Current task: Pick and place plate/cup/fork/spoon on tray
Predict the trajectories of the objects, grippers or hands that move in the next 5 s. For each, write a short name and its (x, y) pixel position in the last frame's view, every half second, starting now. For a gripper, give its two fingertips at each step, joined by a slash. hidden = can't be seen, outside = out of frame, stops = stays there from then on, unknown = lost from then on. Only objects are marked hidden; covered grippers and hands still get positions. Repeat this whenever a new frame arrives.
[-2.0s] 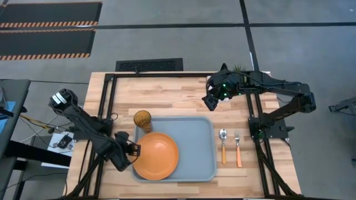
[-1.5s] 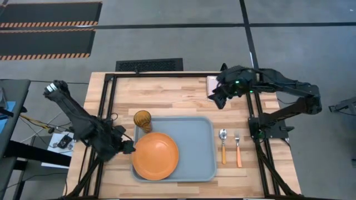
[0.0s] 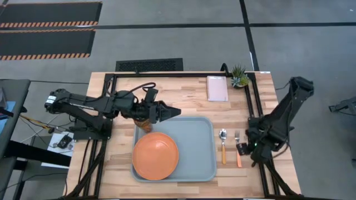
fork with peach handle: (238, 150) (238, 150) (238, 150) (237, 150) (225, 129) (201, 108) (191, 110) (191, 110) (192, 112) (192, 117) (192, 123)
robot's left gripper: (181, 111)/(180, 112) (181, 113)/(180, 115) (180, 113)/(181, 115) (180, 112)/(181, 114) (179, 107)/(181, 109) (188, 112)/(192, 115) (189, 105)/(193, 107) (188, 102)/(193, 103) (189, 99)/(191, 100) (190, 100)/(190, 100) (192, 106)/(192, 106)
robot's right gripper: (244, 152)/(252, 151) (238, 155)/(246, 154) (238, 158)/(242, 157) (238, 155)/(239, 154) (223, 135)/(224, 135) (201, 119)/(202, 118) (192, 122)/(193, 120) (193, 122)/(194, 121) (195, 124)/(196, 123) (195, 125)/(197, 124) (206, 141)/(212, 135)

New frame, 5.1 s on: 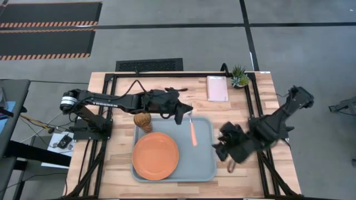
fork with peach handle: (192, 124) (196, 139) (195, 146) (193, 149) (192, 151) (192, 153) stops
robot's left gripper: (193, 108)/(193, 108) (200, 126)/(200, 126) (200, 134)/(200, 134) (199, 135)/(199, 135) (196, 138)/(196, 138) (196, 139)/(196, 139) (193, 139)/(194, 139) (191, 137)/(194, 139) (191, 137)/(194, 141) (192, 136)/(196, 142) (191, 133)/(195, 139)

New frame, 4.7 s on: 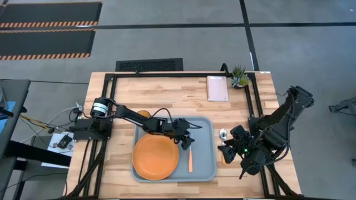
spoon with orange handle: (223, 146) (223, 146) (223, 146) (223, 146) (224, 146) (224, 142) (217, 138) (211, 135) (210, 136) (209, 139) (207, 146)
robot's left gripper: (191, 134)/(195, 140) (195, 134)/(198, 141) (206, 122)/(208, 128) (207, 122)/(209, 127) (207, 122)/(209, 127) (203, 119)/(207, 124) (206, 121)/(210, 125) (205, 121)/(209, 124) (206, 122)/(207, 123) (206, 123)/(206, 123) (206, 130)/(206, 130)
robot's right gripper: (218, 147)/(224, 142) (219, 144)/(226, 139) (225, 151)/(234, 148) (221, 155)/(229, 153) (225, 155)/(227, 155) (225, 151)/(226, 151) (219, 146)/(220, 146) (213, 144)/(214, 143) (211, 145)/(213, 143) (211, 145)/(212, 143) (214, 159)/(221, 153)

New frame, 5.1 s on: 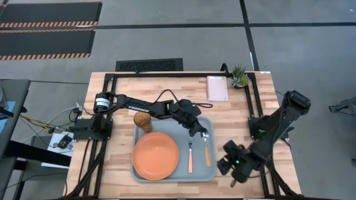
spoon with orange handle: (206, 148) (201, 154) stops
robot's left gripper: (205, 131)/(205, 131) (203, 138)/(203, 138) (201, 140)/(201, 140) (201, 137)/(201, 138) (200, 135)/(201, 138) (202, 134)/(203, 136) (203, 117)/(202, 121) (164, 82)/(164, 87) (140, 88)/(141, 92) (139, 99)/(139, 102) (140, 102)/(141, 105)
robot's right gripper: (217, 163)/(224, 157) (222, 165)/(230, 160) (222, 164)/(229, 159) (222, 164)/(229, 159) (222, 164)/(229, 159) (220, 162)/(227, 157) (208, 147)/(213, 137) (211, 97)/(216, 87) (227, 98)/(229, 90) (219, 109)/(221, 102) (218, 112)/(219, 106)

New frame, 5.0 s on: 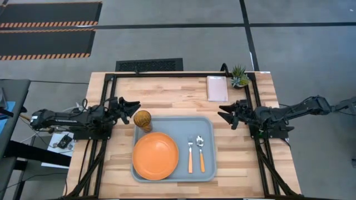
robot's left gripper: (140, 102)/(141, 105) (135, 101)/(136, 103) stops

